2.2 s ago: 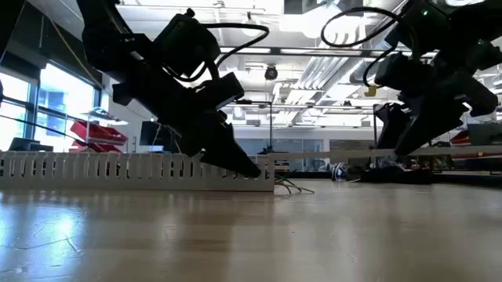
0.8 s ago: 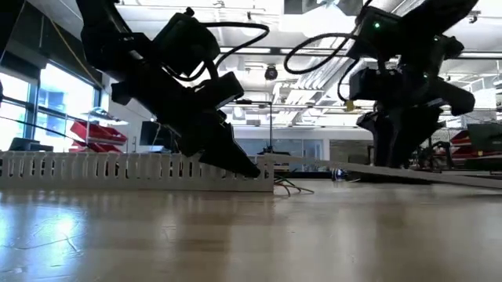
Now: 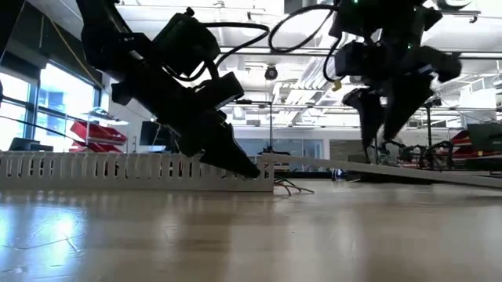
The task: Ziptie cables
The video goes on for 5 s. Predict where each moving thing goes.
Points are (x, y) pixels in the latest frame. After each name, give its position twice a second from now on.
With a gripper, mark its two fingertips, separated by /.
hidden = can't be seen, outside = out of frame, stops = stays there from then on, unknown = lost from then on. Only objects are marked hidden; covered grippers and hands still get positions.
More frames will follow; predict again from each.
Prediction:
long gray duct cover: (396, 172) (396, 172) (396, 172) (396, 172) (397, 169) (397, 165) (398, 164) (398, 164) (398, 163) stops
left gripper: (257, 175)/(248, 172) (257, 175)/(248, 172) (257, 175)/(248, 172) (257, 175)/(248, 172) (257, 175)/(249, 171) (257, 175)/(250, 170) (256, 177)/(250, 170) (258, 171)/(250, 165) (259, 167)/(253, 161) (258, 168)/(257, 160) (258, 168)/(257, 160)
right gripper: (387, 142)/(366, 149) (467, 158)/(428, 161) (500, 190)/(460, 179) (498, 195)/(466, 190) (496, 191)/(465, 186) (494, 186)/(462, 179) (492, 182)/(460, 175) (491, 181)/(460, 175) (493, 181)/(460, 175) (496, 182)/(460, 175) (488, 173)/(455, 174)

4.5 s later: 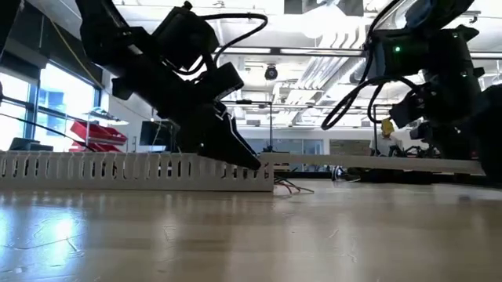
gray slotted cable duct: (132, 172) (132, 172) (132, 172) (131, 172) (131, 172) (122, 172) (113, 171) (107, 170) stops
long gray duct cover: (398, 163) (398, 160) (398, 162) (397, 163) (396, 162) (384, 157) (374, 155) (369, 151) (369, 151) (367, 151) (362, 152)
bundle of colored wires: (165, 177) (165, 177) (165, 177) (164, 177) (164, 178) (155, 177) (151, 176) stops
left gripper: (258, 168)/(257, 160) (258, 168)/(257, 160) (257, 168)/(257, 160) (252, 172)/(252, 163) (244, 178)/(245, 166) (243, 180)/(244, 166) (244, 172)/(241, 162) (243, 162)/(235, 159) (237, 169)/(231, 164) stops
right gripper: (496, 182)/(460, 175) (488, 173)/(455, 174) (484, 176)/(450, 176) (484, 177)/(450, 176) (485, 174)/(451, 175) (467, 168)/(437, 169) (447, 165)/(420, 164) (435, 161)/(409, 159) (433, 162)/(407, 160) (430, 164)/(404, 161) (424, 166)/(399, 162)

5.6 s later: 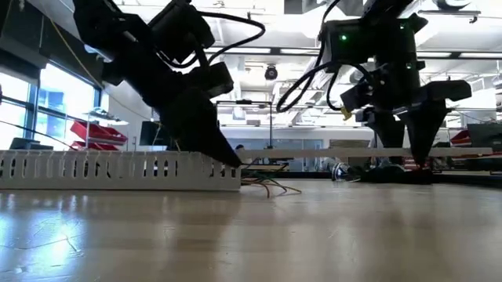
left gripper: (239, 166)/(232, 162) (238, 167)/(232, 162) (238, 167)/(231, 163) (237, 168)/(231, 163) (237, 168)/(231, 163) (237, 168)/(231, 163) (237, 169)/(231, 164) (231, 174)/(225, 167) (224, 180)/(219, 170) stops
right gripper: (420, 166)/(396, 162) (420, 166)/(396, 162) (416, 158)/(390, 156) (401, 149)/(377, 151) (422, 138)/(405, 139) (467, 126)/(458, 123) (494, 149)/(484, 146) (499, 156)/(489, 153) (500, 158)/(490, 155) (498, 159)/(489, 155) (495, 159)/(486, 156)

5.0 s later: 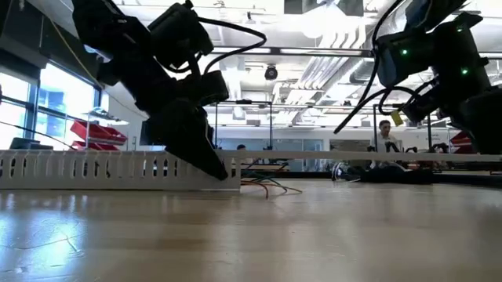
long gray duct cover: (357, 156) (348, 154) (340, 152) (334, 151) (333, 154) (327, 154) (328, 156) (332, 159) (332, 159) (327, 159) (321, 158)
left gripper: (224, 179)/(220, 168) (222, 176)/(220, 165) (219, 173)/(220, 162) (212, 170)/(216, 159) (195, 167)/(201, 158) (193, 168)/(198, 159) (187, 169)/(194, 159) (174, 170)/(185, 159) (163, 169)/(179, 160) stops
right gripper: (495, 159)/(486, 156) (485, 157)/(477, 154) (475, 155)/(468, 152) (467, 153)/(460, 151) (466, 153)/(460, 151) (462, 152)/(456, 149) (459, 154)/(454, 152) (464, 157)/(459, 154) (477, 162)/(471, 160) (480, 168)/(475, 165) (471, 167)/(466, 164)

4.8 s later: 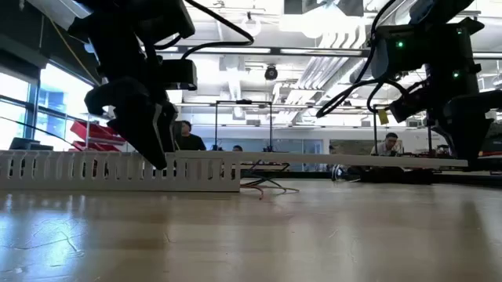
long gray duct cover: (321, 158) (321, 158) (321, 158) (321, 158) (321, 158) (315, 158) (311, 159) (307, 159) (304, 158) (301, 158) (300, 158)
left gripper: (162, 169)/(177, 160) (162, 169)/(177, 160) (163, 168)/(175, 160) (165, 167)/(177, 159) (171, 165)/(181, 157) (176, 166)/(184, 158) (169, 169)/(178, 161) (163, 172)/(175, 162) (158, 174)/(171, 163) (150, 173)/(163, 162) (136, 171)/(152, 160)
right gripper: (471, 167)/(466, 164) (471, 167)/(466, 164) (471, 167)/(466, 164) (471, 167)/(466, 164) (471, 167)/(466, 164) (461, 167)/(456, 164) (456, 169)/(450, 166) (453, 168)/(447, 166) (450, 168)/(444, 165) (447, 168)/(441, 165) (445, 168)/(439, 165)

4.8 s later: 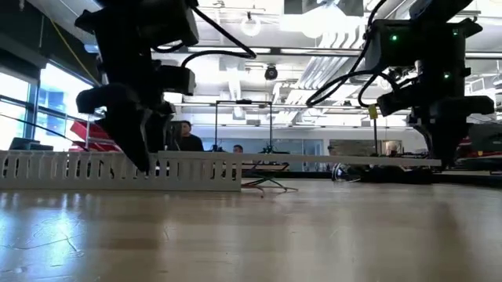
long gray duct cover: (300, 158) (300, 158) (299, 158) (294, 157) (289, 157) (286, 156) (288, 157) (291, 157) stops
left gripper: (145, 172)/(158, 161) (140, 170)/(154, 160) (145, 175)/(157, 164) (143, 174)/(155, 162) (141, 172)/(153, 161) (139, 170)/(152, 159) (136, 170)/(151, 158) (131, 170)/(147, 157) (129, 164)/(145, 154) (117, 177)/(133, 164) (118, 179)/(132, 166)
right gripper: (445, 168)/(439, 165) (445, 168)/(439, 165) (444, 168)/(438, 165) (438, 167)/(432, 165) (432, 167)/(426, 164) (429, 166)/(423, 164) (434, 167)/(428, 164) (431, 165)/(425, 163) (431, 165)/(425, 163) (431, 165)/(425, 163) (442, 167)/(437, 164)

